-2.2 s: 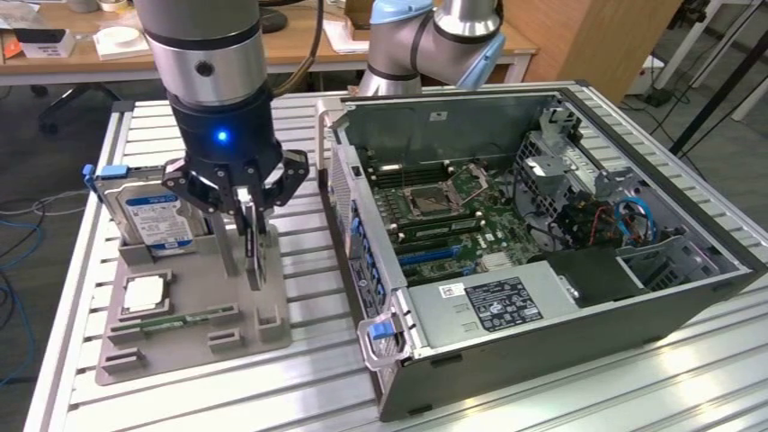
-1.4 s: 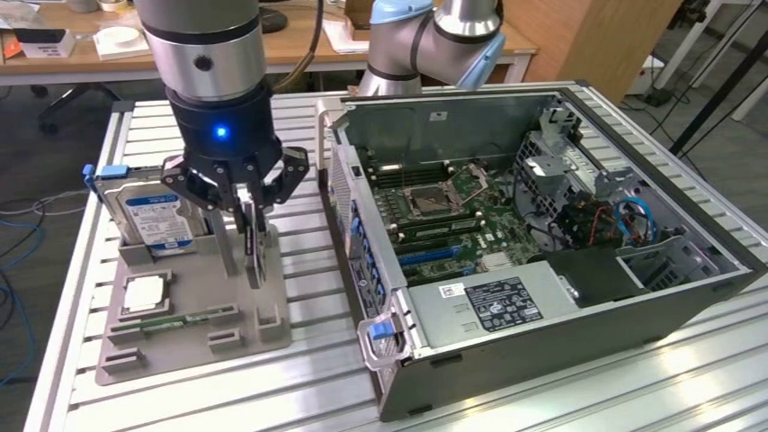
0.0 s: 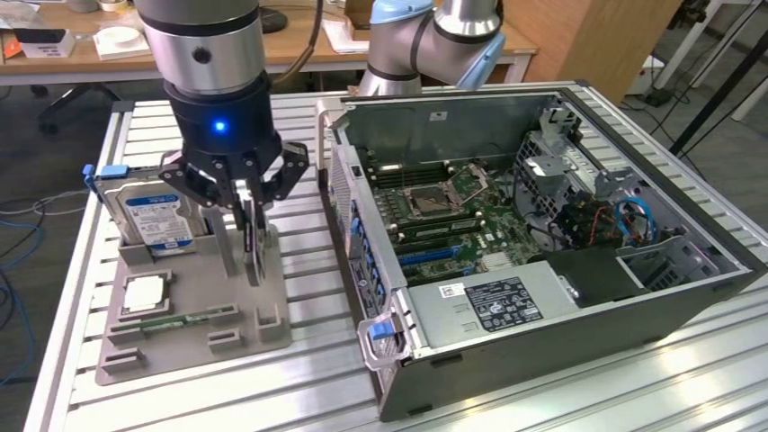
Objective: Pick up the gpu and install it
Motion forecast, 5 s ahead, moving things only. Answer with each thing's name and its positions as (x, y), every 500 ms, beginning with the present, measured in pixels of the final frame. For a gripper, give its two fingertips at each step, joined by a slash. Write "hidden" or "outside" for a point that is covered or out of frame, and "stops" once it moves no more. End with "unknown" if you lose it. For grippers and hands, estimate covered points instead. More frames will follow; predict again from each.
graphics card: (252, 232) (252, 228) (251, 224) (250, 221) (250, 218) (249, 215) (248, 212) (248, 210) stops
gripper: (260, 225)/(244, 226) (259, 222)/(244, 223) (259, 219)/(243, 220) (258, 216)/(242, 217) (258, 213)/(242, 214) (257, 210)/(241, 212) (257, 208)/(241, 209) (256, 206)/(240, 207) stops

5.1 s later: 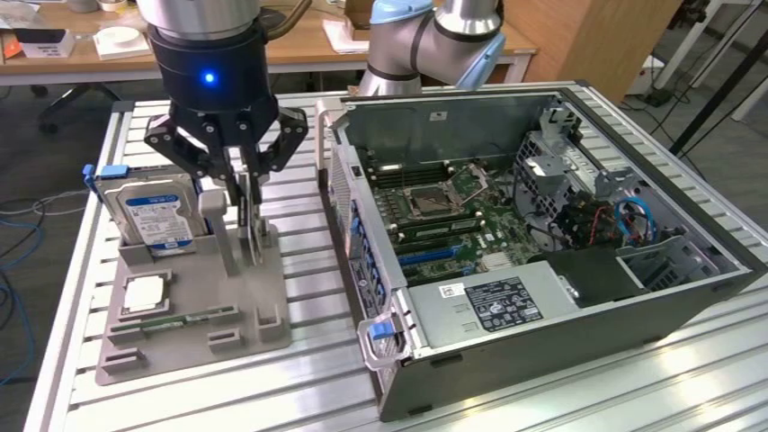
graphics card: (247, 204) (247, 203) (247, 201) (246, 200) (246, 198) (246, 197) (245, 195) (245, 194) (244, 192) (243, 188) (242, 184)
gripper: (255, 200)/(239, 202) (255, 199)/(238, 201) (255, 198)/(238, 200) (254, 197)/(238, 199) (254, 196)/(237, 198) (254, 196)/(237, 197) (253, 195)/(237, 196) (253, 192)/(236, 193) (252, 188)/(235, 190) (252, 184)/(234, 186) (251, 181)/(234, 182)

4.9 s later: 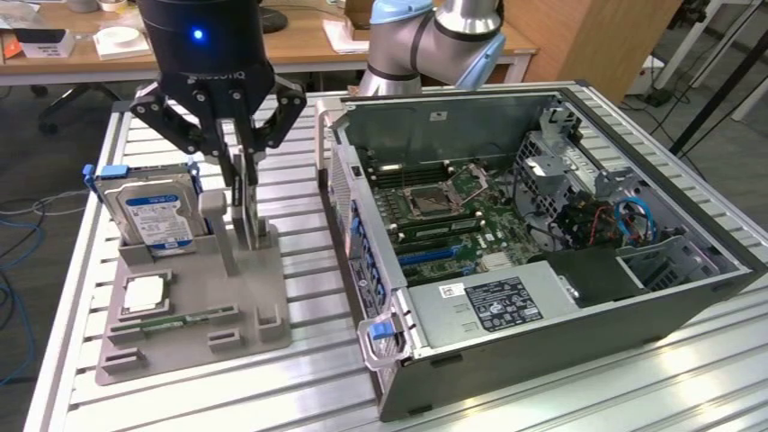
graphics card: (242, 185) (242, 183) (242, 180) (242, 179) (241, 177) (241, 175) (241, 173) (240, 171) (239, 168) (239, 165) (238, 162)
gripper: (251, 182)/(234, 183) (251, 178)/(233, 180) (250, 176)/(232, 177) (250, 173)/(232, 175) (249, 172)/(232, 173) (249, 170)/(231, 172) (249, 168)/(231, 169) (248, 164)/(230, 166) (247, 161)/(229, 162) (247, 157)/(228, 159) (246, 155)/(228, 156)

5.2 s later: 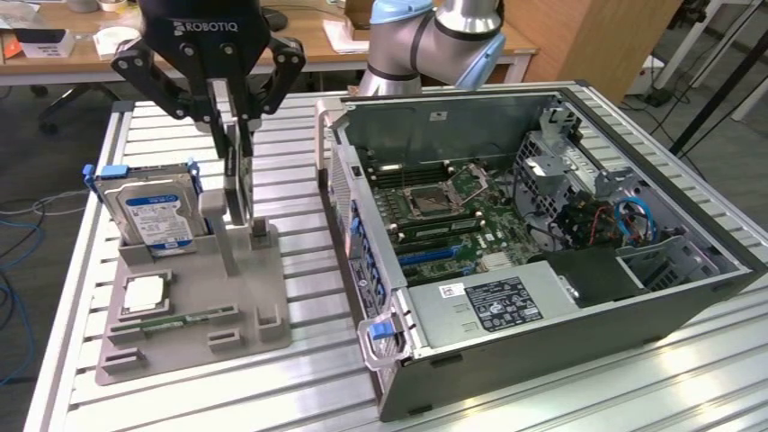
graphics card: (238, 161) (237, 159) (237, 158) (236, 155) (236, 153) (236, 152) (236, 150) (235, 149) stops
gripper: (246, 154)/(227, 155) (246, 151)/(227, 153) (245, 150)/(226, 151) (245, 148)/(226, 149) (245, 146)/(226, 147) (244, 144)/(225, 145) (244, 142)/(225, 144) (244, 141)/(224, 142) stops

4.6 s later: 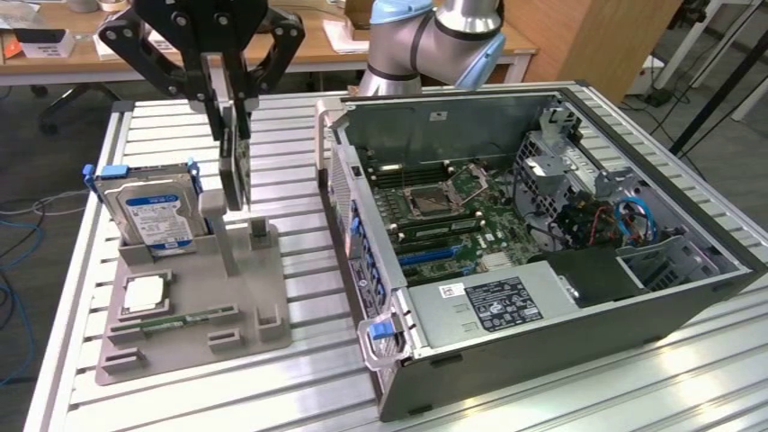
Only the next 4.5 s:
graphics card: (234, 145) (234, 144) (233, 142) (233, 141) (233, 139) (240, 138) (248, 137) (255, 136) (271, 135) (288, 133)
gripper: (243, 137)/(223, 138) (243, 135)/(223, 136) (242, 133)/(223, 135) (242, 132)/(222, 133) (242, 129)/(222, 130) (242, 128)/(221, 129) (244, 128)/(223, 129) (258, 126)/(238, 128) (276, 125)/(257, 126) (297, 125)/(279, 125)

